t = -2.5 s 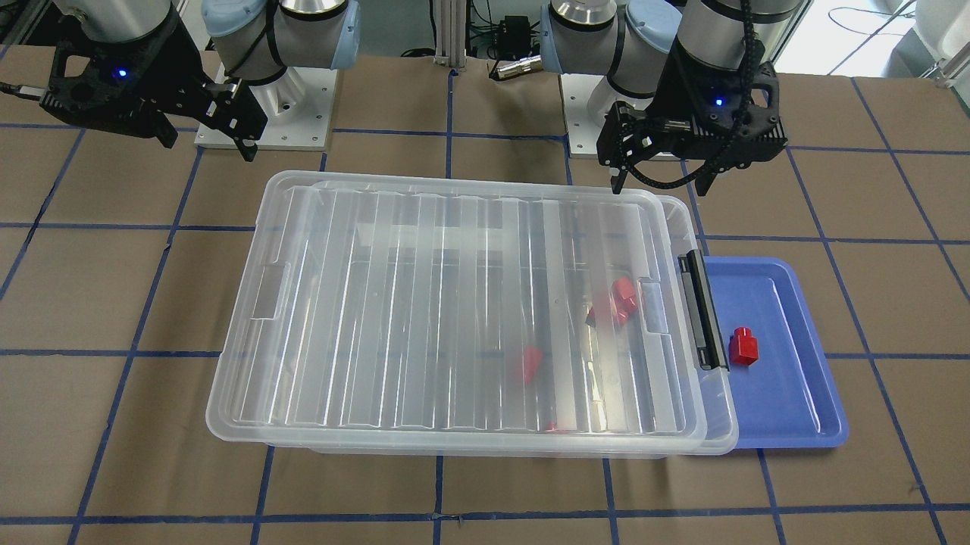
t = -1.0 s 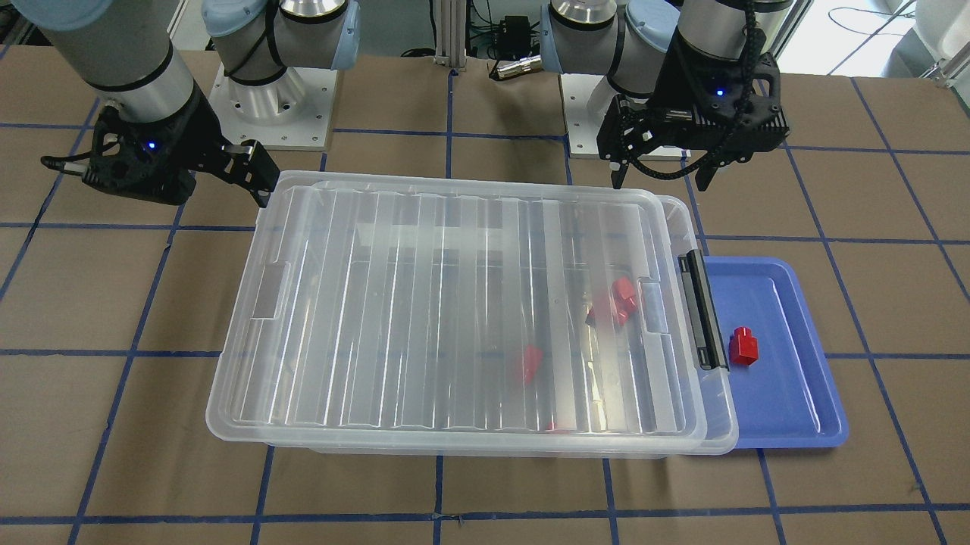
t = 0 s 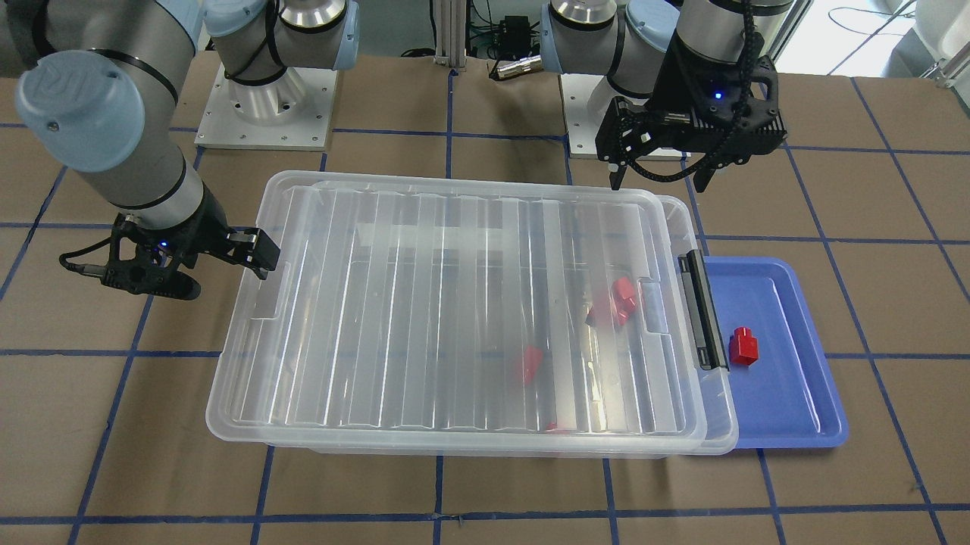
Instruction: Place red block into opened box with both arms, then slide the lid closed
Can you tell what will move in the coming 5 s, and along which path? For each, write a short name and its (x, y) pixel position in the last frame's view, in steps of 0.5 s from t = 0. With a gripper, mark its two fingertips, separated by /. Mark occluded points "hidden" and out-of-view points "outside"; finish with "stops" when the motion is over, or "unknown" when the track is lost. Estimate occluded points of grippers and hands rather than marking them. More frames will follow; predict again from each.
clear plastic lid: (459, 309) (459, 309) (443, 309) (425, 309) (404, 309) (368, 306) (335, 305) (321, 304) (316, 304) stops
red block: (744, 347) (744, 347) (744, 347) (744, 347) (744, 347) (744, 347) (744, 347) (749, 347) (757, 348) (754, 334) (738, 302)
robot's left gripper: (692, 188)/(616, 185) (691, 187)/(615, 184) (695, 193)/(619, 191) (755, 220)/(683, 215) (817, 266)/(759, 265) (811, 312)/(760, 307) (787, 337)/(738, 327) (768, 354)/(720, 342) (751, 359)/(729, 353) (783, 350)/(763, 345) (755, 311)/(731, 305)
robot's right gripper: (261, 271)/(195, 261) (264, 278)/(199, 268) (259, 281)/(194, 272) (225, 283)/(160, 274) (201, 281)/(133, 274) (161, 277)/(90, 273) (133, 274)/(61, 272) (119, 274)/(46, 273) (113, 274)/(38, 274) stops

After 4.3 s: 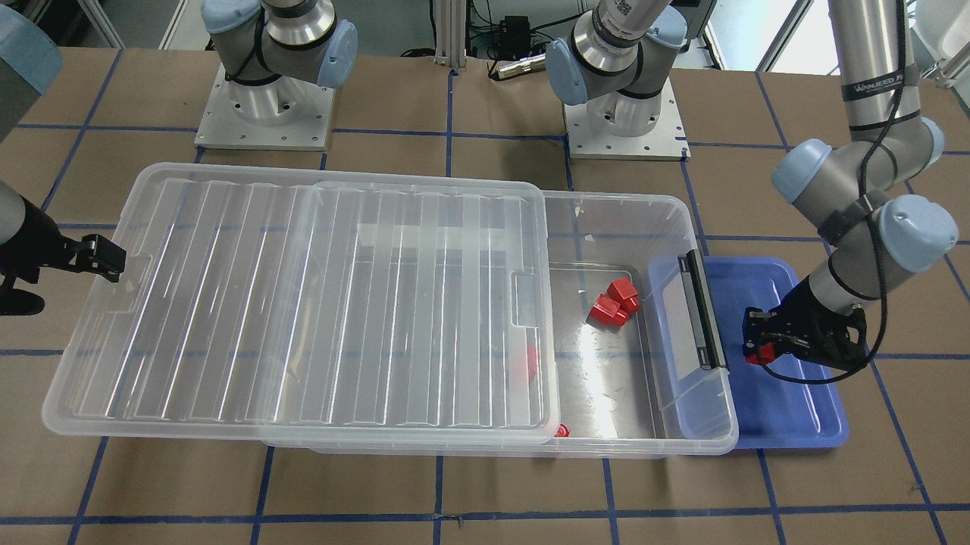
red block: (761, 348) (745, 317) (715, 301) (657, 313) (620, 323) (613, 333) (607, 343) (605, 351) stops
robot's left gripper: (761, 358)/(742, 353) (796, 330)/(774, 324) (695, 298)/(670, 294) (647, 324)/(624, 322) (632, 332)/(611, 331) (619, 336)/(599, 336) (609, 347)/(589, 346) (617, 357)/(590, 355) (654, 331)/(592, 328) (692, 271)/(621, 267) (717, 230)/(639, 226)
robot's right gripper: (111, 273)/(36, 273) (108, 274)/(32, 274) (106, 274)/(30, 274) (100, 273)/(22, 272) (88, 272)/(7, 271) (76, 272)/outside (70, 271)/outside (54, 266)/outside (56, 266)/outside (58, 269)/outside (75, 274)/outside

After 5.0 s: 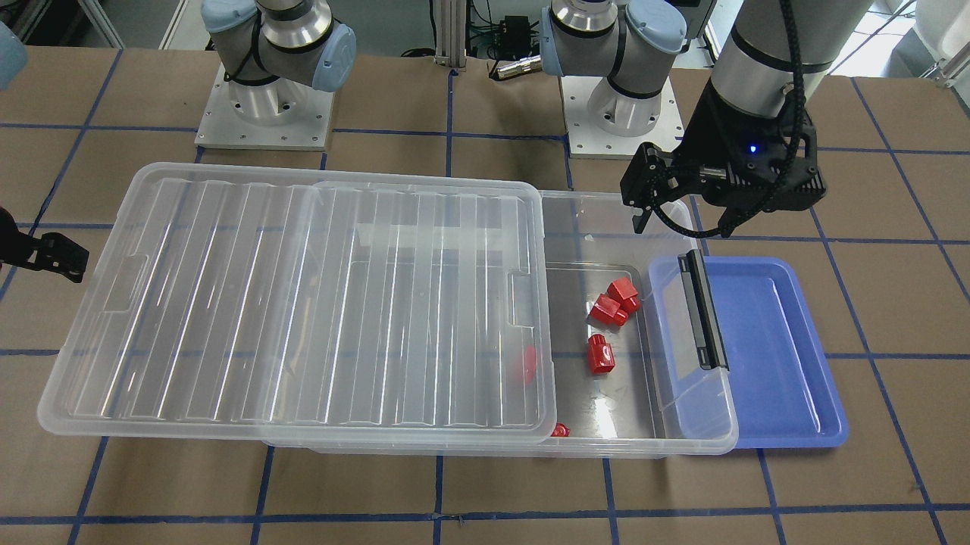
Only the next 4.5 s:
clear plastic lid: (309, 304) (312, 304) (316, 304) (333, 307) (365, 308) (403, 309) (442, 310) (457, 310) stops
robot's left gripper: (717, 233)/(639, 228) (706, 197)/(627, 190) (707, 185)/(628, 178) (709, 183)/(631, 177) stops
robot's right gripper: (74, 273)/outside (87, 274)/(13, 270) (96, 276)/(24, 270) (115, 279)/(46, 272) (145, 286)/(78, 275) (189, 291)/(125, 278) (225, 293)/(163, 278) (240, 293)/(178, 279) (220, 281)/(153, 267) (224, 236)/(155, 221)

